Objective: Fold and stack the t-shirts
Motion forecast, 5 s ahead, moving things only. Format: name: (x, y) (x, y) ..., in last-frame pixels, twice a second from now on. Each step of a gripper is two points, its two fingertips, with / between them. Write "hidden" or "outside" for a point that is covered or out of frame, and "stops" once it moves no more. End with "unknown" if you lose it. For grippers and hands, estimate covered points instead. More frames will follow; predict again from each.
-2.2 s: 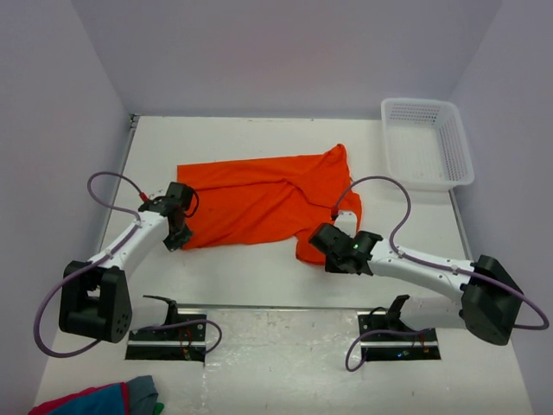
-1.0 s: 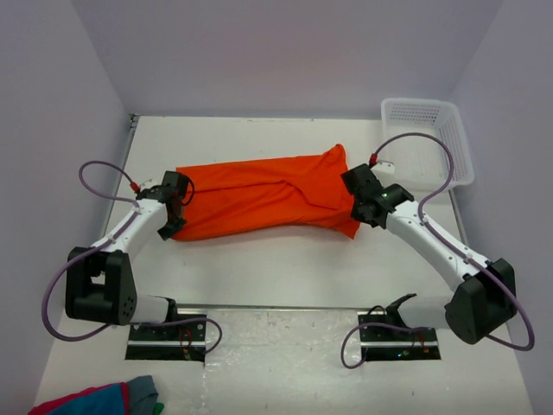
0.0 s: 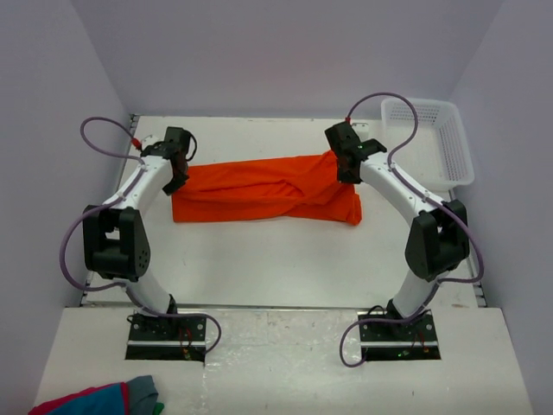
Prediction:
robot's left gripper: (170, 191)/(170, 191) (174, 181)/(174, 181) (174, 178)/(174, 178) (175, 185)/(175, 185) (166, 183)/(177, 174) (170, 178)/(184, 167) (187, 187)/(200, 179) (189, 185)/(201, 177) (188, 184)/(200, 177) (188, 186)/(201, 179) (205, 188)/(217, 182)
robot's right gripper: (353, 179)/(353, 179) (345, 162)/(345, 162) (340, 152)/(340, 152) (334, 156)/(334, 156) (311, 133)/(331, 130) (311, 166)/(329, 166) (307, 171)/(324, 175) (306, 177)/(317, 180) (307, 178)/(307, 178) (295, 156)/(296, 156) (294, 175)/(318, 175)

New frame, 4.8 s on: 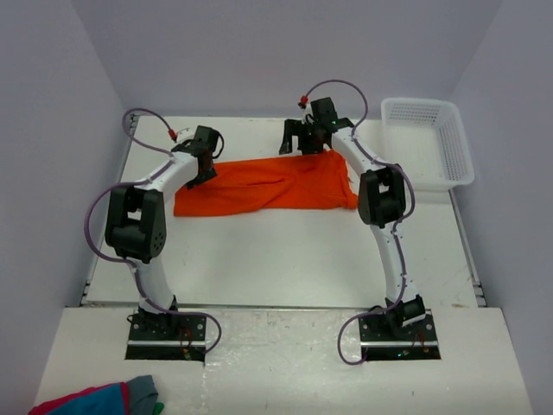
robot's left gripper: (192, 186)/(205, 179) (237, 179)/(251, 176) (290, 178)/(300, 178) (310, 176)/(318, 176) (310, 182)/(319, 182) (304, 181)/(311, 181) (302, 181)/(309, 180) (300, 182)/(308, 181) (299, 182)/(307, 182) (297, 182)/(307, 182) (313, 149)/(314, 149)
robot's right gripper: (280, 152)/(301, 152) (311, 169)/(338, 169) (337, 198)/(360, 201) (348, 204)/(366, 207) (359, 209)/(365, 210) (367, 202)/(367, 202) (373, 204)/(385, 207) (350, 197)/(361, 200) (355, 202)/(361, 204) (344, 184)/(356, 187) (336, 195)/(336, 195)

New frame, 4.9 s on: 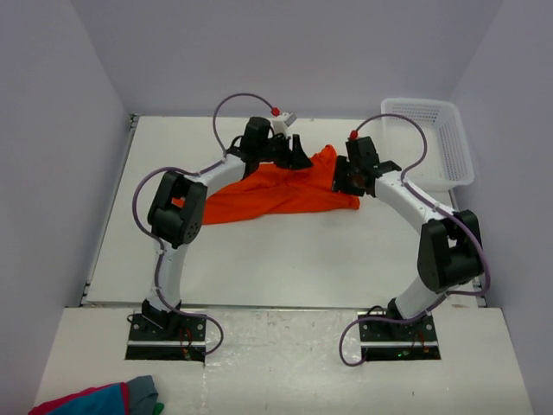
orange t-shirt: (264, 188) (264, 188) (263, 188) (251, 180) (243, 178) (244, 180) (244, 181) (244, 181) (244, 181) (247, 185) (260, 200)
robot's left gripper: (303, 162)/(313, 164) (318, 167)/(318, 167) (325, 183)/(325, 183) (305, 164)/(305, 164) (275, 143)/(275, 143) (242, 90)/(242, 90) (207, 148)/(207, 148) (206, 134)/(206, 134) (211, 142)/(211, 142) (206, 131)/(207, 131) (207, 142)/(208, 142)
robot's right gripper: (332, 188)/(345, 190) (334, 190)/(334, 190) (333, 198)/(333, 198) (305, 218)/(305, 218) (276, 220)/(276, 220) (232, 206)/(232, 206) (213, 223)/(213, 223) (208, 213)/(208, 213) (226, 193)/(226, 193) (242, 211)/(242, 211) (271, 228)/(271, 228)

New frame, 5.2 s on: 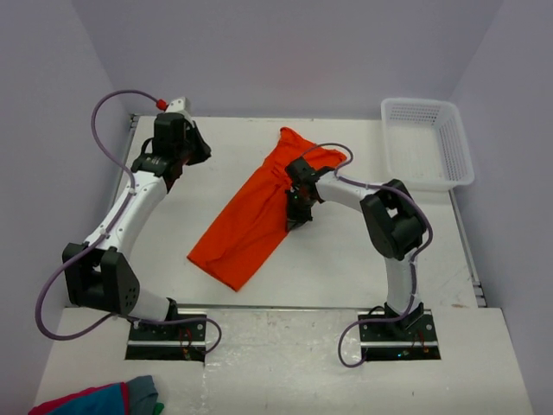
orange t-shirt: (264, 205) (277, 213) (282, 217) (282, 217) (280, 215) (267, 206) (262, 203) stops
robot's left gripper: (209, 149)/(210, 149) (244, 164)/(244, 164) (295, 157)/(295, 157) (305, 154)/(305, 154) (297, 156)/(297, 156) (260, 144)/(260, 144) (250, 147)/(254, 145) (240, 119)/(256, 115) (224, 200)/(242, 196) (214, 220)/(232, 215) (218, 239)/(235, 233)
robot's right gripper: (287, 230)/(287, 230) (311, 238)/(311, 238) (319, 221)/(319, 221) (323, 224)/(323, 224) (324, 231)/(324, 231) (292, 253)/(298, 252) (294, 256)/(301, 256) (296, 268)/(309, 267) (289, 274)/(300, 273) (284, 272)/(291, 272) (289, 274)/(289, 274)

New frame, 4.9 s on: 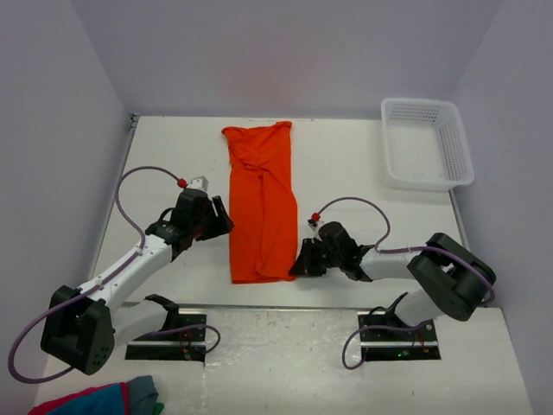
robot's left gripper: (217, 230)/(233, 225) (226, 253)/(239, 248) (237, 272)/(244, 270) (241, 279)/(250, 275) (242, 282)/(245, 280) (241, 280)/(241, 280) (232, 283)/(232, 283) (230, 284)/(231, 283) (226, 288)/(237, 283) (232, 286)/(242, 280) (239, 292)/(250, 285)
robot's right gripper: (289, 273)/(290, 274) (289, 273)/(289, 273) (292, 274)/(292, 274) (292, 274)/(292, 274) (292, 274)/(292, 274) (294, 274)/(294, 274) (303, 277)/(303, 277) (301, 280)/(301, 280) stops

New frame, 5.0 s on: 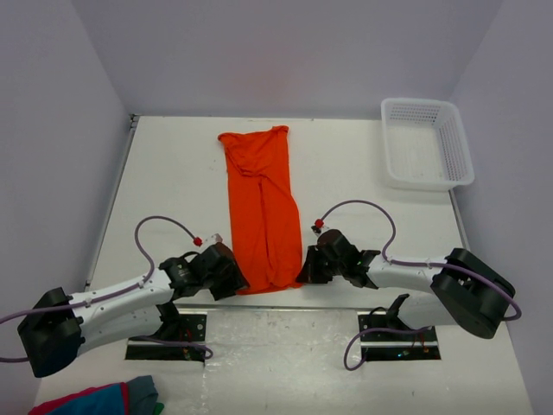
orange t-shirt: (263, 211) (263, 211) (262, 212) (263, 213) (263, 209) (262, 196) (262, 189) (262, 186) stops
robot's left gripper: (237, 292)/(249, 285) (249, 291)/(250, 291) (246, 293)/(246, 293) (246, 293)/(246, 293) (246, 277)/(246, 277) (249, 242)/(249, 242) (241, 212)/(241, 212) (245, 198)/(245, 198) (236, 190)/(245, 185) (222, 142)/(238, 136) (252, 198)/(252, 198)
robot's right gripper: (297, 280)/(297, 280) (297, 280)/(297, 280) (300, 280)/(300, 280) (301, 282)/(301, 282) (301, 275)/(301, 275) (289, 240)/(289, 240) (292, 208)/(292, 208) (285, 189)/(285, 189) (286, 182)/(291, 181) (288, 149)/(309, 146) (286, 192)/(286, 192)

